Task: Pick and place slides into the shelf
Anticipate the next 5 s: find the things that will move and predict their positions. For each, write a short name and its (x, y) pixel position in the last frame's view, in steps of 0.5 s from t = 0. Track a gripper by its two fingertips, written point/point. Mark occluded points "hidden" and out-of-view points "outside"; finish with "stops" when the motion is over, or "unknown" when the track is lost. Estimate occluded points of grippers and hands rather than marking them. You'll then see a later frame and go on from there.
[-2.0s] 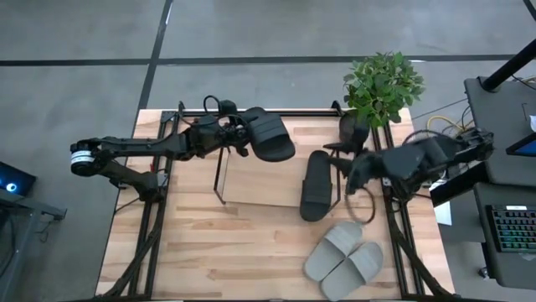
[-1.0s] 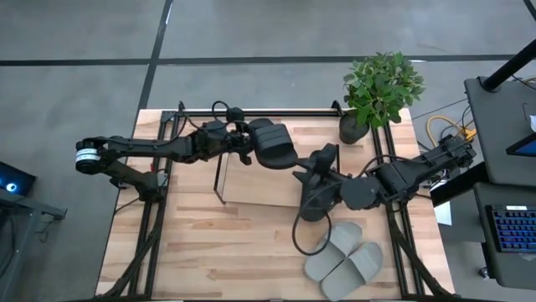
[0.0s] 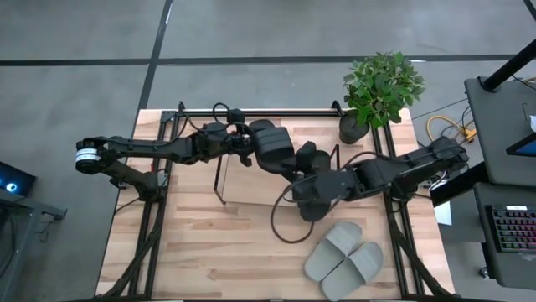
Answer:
black slide sandal: (273, 147) (273, 146) (279, 141) (285, 149) (290, 159) (292, 172) (293, 176) (291, 176) (290, 178) stops
robot's left gripper: (265, 128)/(266, 131) (265, 128)/(266, 130) (261, 117)/(264, 130) (243, 113)/(249, 129) (225, 115)/(232, 132) (228, 120)/(234, 136) stops
robot's right gripper: (281, 172)/(280, 163) (281, 162)/(281, 160) (285, 155)/(286, 153) (295, 164)/(296, 163) (292, 175)/(293, 174) (293, 187)/(293, 185) (294, 192)/(294, 190) (292, 195)/(293, 194) stops

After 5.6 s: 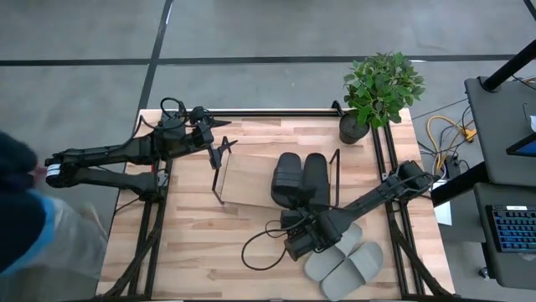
robot's right gripper: (288, 200)/(288, 196) (288, 206)/(289, 201) (286, 214)/(287, 206) (281, 216)/(284, 204) (291, 225)/(293, 213) (288, 224)/(290, 211) (287, 226)/(285, 214) (290, 217)/(288, 206) (289, 213)/(287, 203) (290, 203)/(289, 193) (293, 201)/(293, 192)

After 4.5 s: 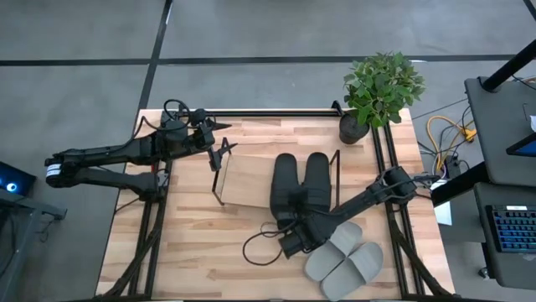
robot's left gripper: (231, 124)/(237, 141) (231, 125)/(237, 141) (232, 125)/(237, 142) (234, 129)/(238, 146) (242, 135)/(245, 152) (247, 135)/(247, 155) (252, 143)/(251, 162) (260, 153)/(259, 170) (258, 152)/(257, 169) (247, 146)/(247, 164) (246, 145)/(246, 164)
robot's right gripper: (290, 202)/(289, 193) (293, 202)/(293, 192) (294, 205)/(295, 193) (295, 186)/(301, 175) (313, 203)/(313, 202) (333, 227)/(333, 227) (332, 213)/(332, 213) (333, 216)/(331, 212) (337, 231)/(337, 221) (333, 252)/(334, 243) (336, 246)/(340, 237)

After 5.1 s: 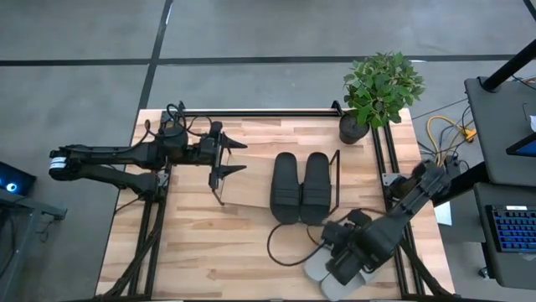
robot's right gripper: (336, 248)/(340, 239) (328, 263)/(333, 255) (327, 263)/(330, 256) (320, 264)/(323, 258) (329, 255)/(332, 251) (338, 257)/(340, 254) (335, 264)/(339, 258) (328, 255)/(332, 248) (338, 247)/(341, 241) (342, 245)/(345, 239) (347, 239)/(348, 238)

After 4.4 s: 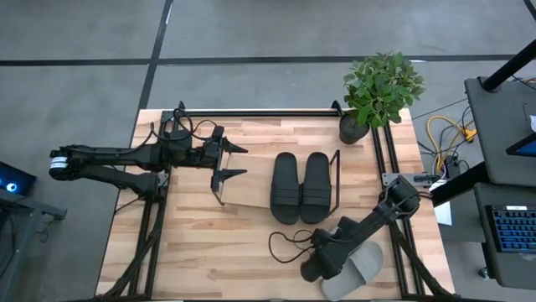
light gray slide sandal: (331, 250) (330, 249) (328, 251) (321, 261) (312, 264) (300, 256) (288, 247) (285, 247) (283, 247) (280, 215) (278, 202)
robot's left gripper: (247, 150)/(247, 168) (247, 150)/(247, 168) (247, 151)/(247, 168) (247, 151)/(247, 168) (242, 150)/(241, 168) (225, 148)/(224, 166) (227, 167)/(221, 185) (239, 177)/(229, 194) (251, 181)/(244, 199) (245, 165)/(238, 181) (247, 177)/(237, 189)
robot's right gripper: (342, 245)/(345, 239) (346, 240)/(348, 236) (343, 242)/(343, 242) (323, 249)/(323, 248) (314, 250)/(314, 250) (301, 245)/(301, 245) (289, 225)/(289, 224) (286, 223)/(286, 222) (283, 225)/(283, 225) (285, 197)/(285, 197) (281, 178)/(281, 178)

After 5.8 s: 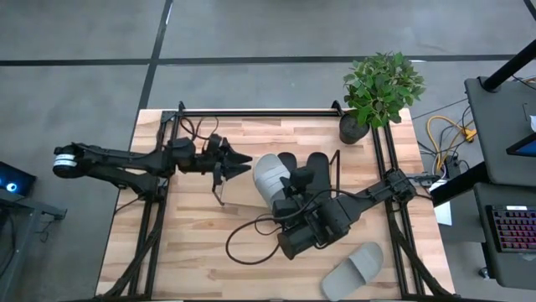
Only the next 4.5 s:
light gray slide sandal: (277, 192) (277, 193) (277, 193) (275, 193) (271, 194) (267, 195) (258, 198) (249, 201) stops
robot's left gripper: (252, 158)/(251, 166) (262, 160)/(261, 167) (269, 166)/(267, 173) (268, 166)/(268, 166) (267, 165)/(267, 166) (257, 164)/(257, 165) (243, 163)/(243, 164) stops
robot's right gripper: (281, 178)/(281, 178) (280, 180)/(280, 180) (280, 180)/(280, 180) (280, 180)/(280, 180) (279, 182)/(280, 179) (281, 188)/(282, 183) (279, 211)/(280, 206) (265, 210)/(265, 206) (256, 203)/(255, 198) (253, 193)/(252, 189)

